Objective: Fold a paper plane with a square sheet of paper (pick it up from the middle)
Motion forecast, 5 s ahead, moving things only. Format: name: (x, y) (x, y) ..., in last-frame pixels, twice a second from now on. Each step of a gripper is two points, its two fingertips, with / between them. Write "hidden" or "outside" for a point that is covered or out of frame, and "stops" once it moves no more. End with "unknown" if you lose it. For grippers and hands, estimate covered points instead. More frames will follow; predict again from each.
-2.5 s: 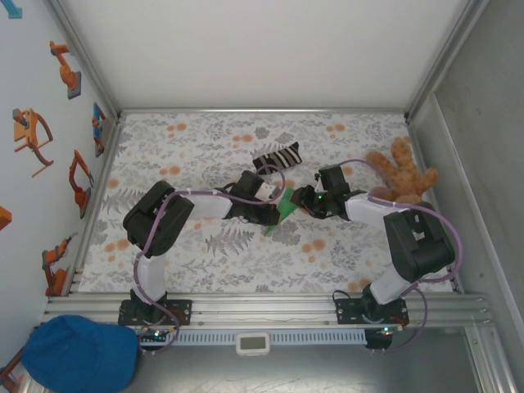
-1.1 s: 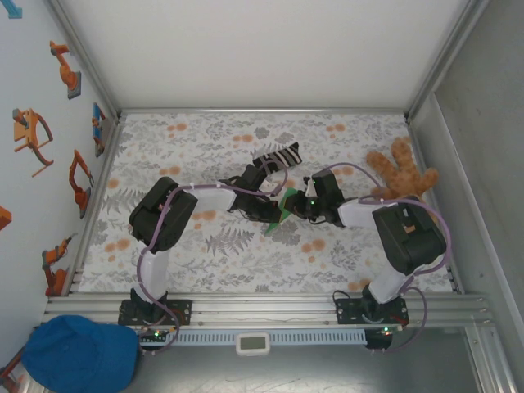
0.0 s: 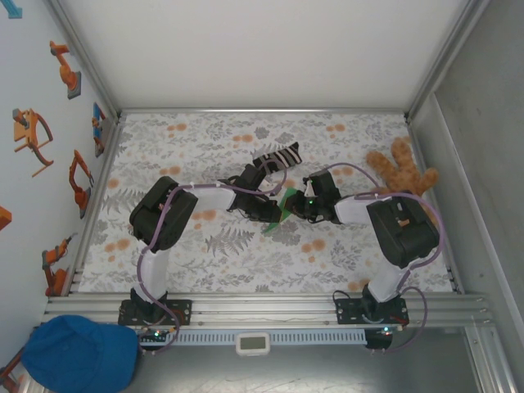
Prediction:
robot's left gripper: (280, 222)/(281, 222) (279, 221)/(281, 221) (280, 222)/(281, 222) (279, 221)/(282, 221) (272, 225)/(275, 225) (271, 226)/(274, 226) (272, 227)/(275, 227) (270, 227)/(275, 226) (267, 214)/(273, 213) (276, 222)/(277, 222) (276, 226)/(278, 226)

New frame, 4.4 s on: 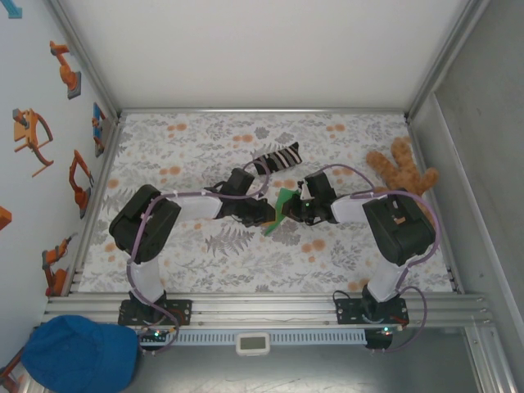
robot's left gripper: (275, 222)/(277, 221) (276, 226)/(278, 225) (276, 228)/(278, 228) (276, 229)/(278, 229) (276, 230)/(278, 230) (276, 230)/(277, 230) (276, 230)/(277, 230) (275, 233)/(278, 232) (273, 239)/(275, 239) (264, 234)/(266, 234) (268, 222)/(270, 221)

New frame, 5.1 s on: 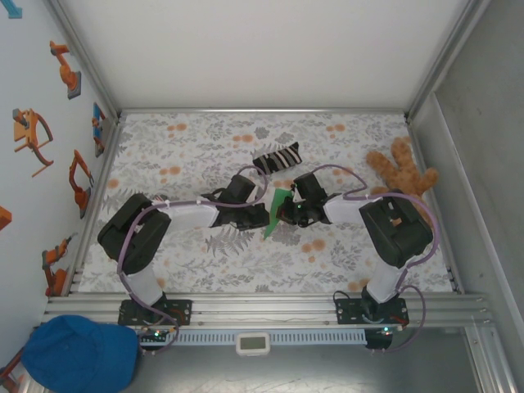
robot's right gripper: (276, 217)/(277, 217) (276, 217)/(277, 217) (277, 216)/(277, 216) (278, 200)/(278, 200) (287, 203)/(287, 203) (289, 203)/(289, 203) (299, 192)/(299, 192) (300, 183)/(300, 183) (280, 213)/(280, 213) (282, 211)/(282, 211) (306, 184)/(306, 184)

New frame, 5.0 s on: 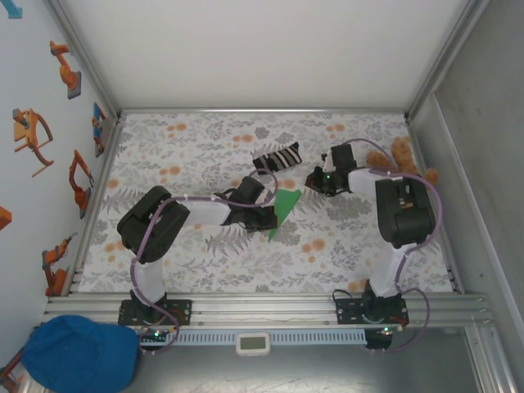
green paper plane: (282, 208) (283, 207) (283, 207) (283, 207) (284, 208) (279, 201) (260, 194) (244, 200) (249, 204) (254, 207) (257, 209)
robot's left gripper: (277, 227)/(277, 227) (260, 199)/(270, 196) (205, 208)/(230, 200) (197, 213)/(222, 205) (198, 216)/(223, 208) (197, 215)/(221, 207) (187, 215)/(209, 202) (196, 215)/(215, 201) (229, 217)/(240, 210) (240, 211)/(246, 207) (246, 207)/(248, 205)
robot's right gripper: (306, 184)/(306, 184) (312, 177)/(320, 180) (282, 195)/(297, 197) (278, 201)/(290, 203) (283, 203)/(291, 205) (289, 200)/(289, 200) (267, 183)/(267, 183) (254, 198)/(255, 198) (264, 203)/(264, 204) stops

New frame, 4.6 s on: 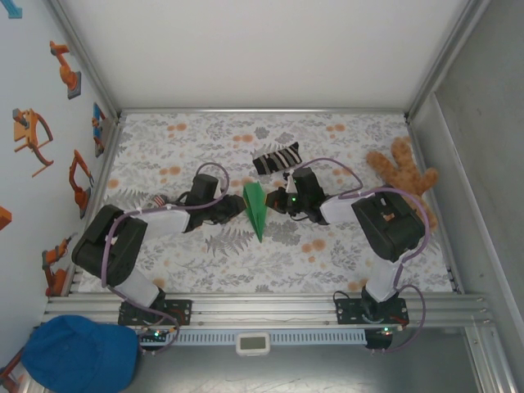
robot's right gripper: (264, 202)/(264, 202) (264, 202)/(264, 202) (272, 204)/(272, 204) (275, 208)/(275, 209) (277, 210)/(277, 210) (271, 202)/(280, 204) (259, 222)/(272, 221) (251, 223)/(268, 222) (252, 221)/(264, 219) (257, 223)/(264, 222) (256, 222)/(262, 221)

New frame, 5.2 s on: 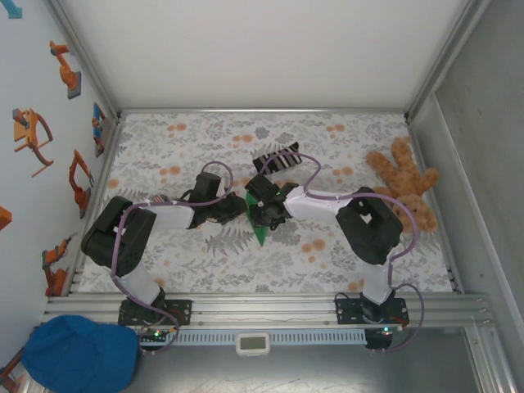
green paper plane: (258, 212) (276, 203) (293, 195) (295, 198) (294, 196) (305, 189) stops
robot's left gripper: (247, 210)/(248, 209) (222, 199)/(232, 194) (212, 204)/(224, 198) (212, 205)/(224, 199) (212, 205)/(224, 199) (211, 205)/(223, 200) (211, 206)/(223, 200) (211, 206)/(223, 200) (209, 206)/(221, 199) (183, 180)/(207, 171) (134, 181)/(163, 168)
robot's right gripper: (257, 222)/(261, 221) (275, 210)/(276, 210) (293, 203)/(295, 203) (294, 206)/(297, 206) (293, 205)/(296, 205) (302, 198)/(305, 198) (299, 194)/(305, 194) (299, 194)/(306, 194) (300, 184)/(308, 184) (326, 149)/(344, 151) (359, 175)/(389, 182)

